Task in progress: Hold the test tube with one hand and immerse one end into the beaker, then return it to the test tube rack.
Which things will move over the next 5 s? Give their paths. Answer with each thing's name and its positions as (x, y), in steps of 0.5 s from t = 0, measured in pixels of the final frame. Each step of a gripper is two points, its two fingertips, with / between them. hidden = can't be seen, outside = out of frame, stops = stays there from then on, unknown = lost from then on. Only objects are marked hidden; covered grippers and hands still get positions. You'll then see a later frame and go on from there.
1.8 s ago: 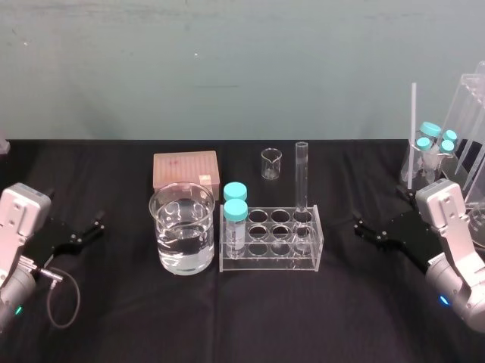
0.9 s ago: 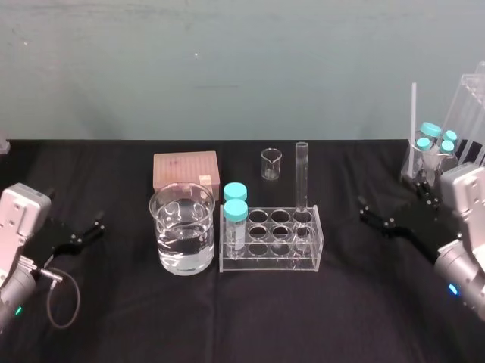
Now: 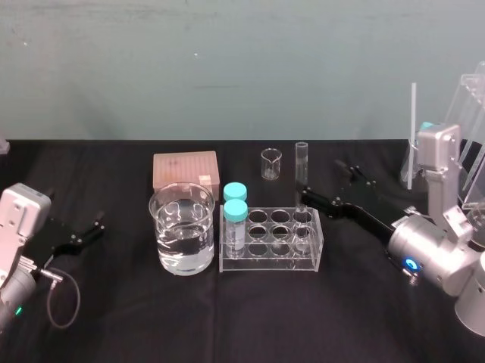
glass test tube: (302, 192) (302, 192) (302, 192) (302, 192) (302, 192) (303, 191) (303, 190) (304, 186) (308, 181) (313, 170) (328, 136)
robot's right gripper: (295, 179)/(330, 164) (281, 175)/(316, 159) (279, 177)/(313, 162) (278, 177)/(312, 162) (285, 173)/(305, 164) (292, 171)/(300, 167) (293, 171)/(301, 167) (293, 165)/(301, 161) (298, 162)/(306, 157) (305, 143)/(313, 139) (317, 102)/(326, 97)

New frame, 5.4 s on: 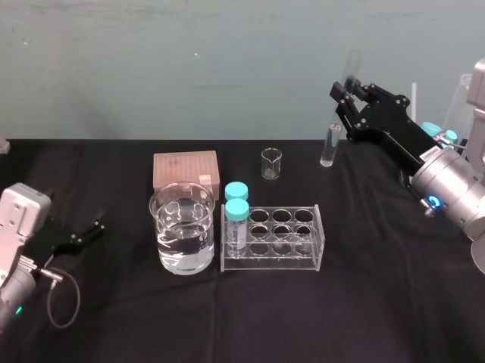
glass test tube: (340, 109) (343, 113) (341, 115) (340, 116) (327, 111) (310, 104) (214, 108) (176, 150) (176, 172) (179, 181) (181, 183)
robot's right gripper: (333, 84)/(343, 79) (336, 87)/(346, 83) (334, 89)/(344, 85) (333, 91)/(343, 87) (333, 93)/(342, 89) (298, 78)/(307, 73) (202, 82)/(210, 75) (161, 129)/(168, 121) (160, 151)/(166, 144) (162, 162)/(169, 155) (166, 163)/(172, 157)

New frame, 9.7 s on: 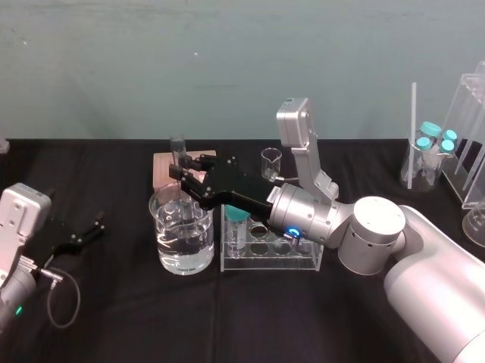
glass test tube: (183, 185) (183, 185) (183, 186) (183, 186) (184, 185) (183, 166) (203, 118) (268, 71) (323, 120) (322, 149) (316, 165)
robot's right gripper: (169, 167)/(175, 160) (169, 166)/(175, 159) (168, 167)/(175, 160) (169, 168)/(175, 161) (169, 166)/(176, 159) (168, 144)/(174, 137) (177, 103)/(185, 95) (260, 46)/(269, 39) (315, 94)/(325, 89) (315, 128)/(324, 123) (306, 144)/(314, 140)

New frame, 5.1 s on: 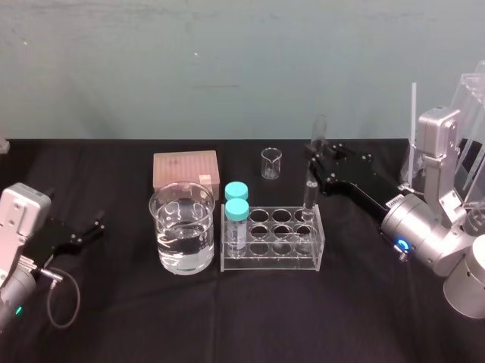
glass test tube: (314, 168) (311, 174) (313, 178) (311, 183) (309, 189) (308, 192) (307, 194) (306, 194) stops
robot's right gripper: (305, 145)/(314, 141) (303, 151)/(312, 147) (306, 156)/(315, 152) (303, 160)/(311, 156) (300, 167)/(308, 163) (299, 170)/(307, 166) (298, 175)/(306, 171) (298, 176)/(306, 172) (291, 178)/(311, 167) (305, 146)/(343, 130) (356, 172)/(397, 162)

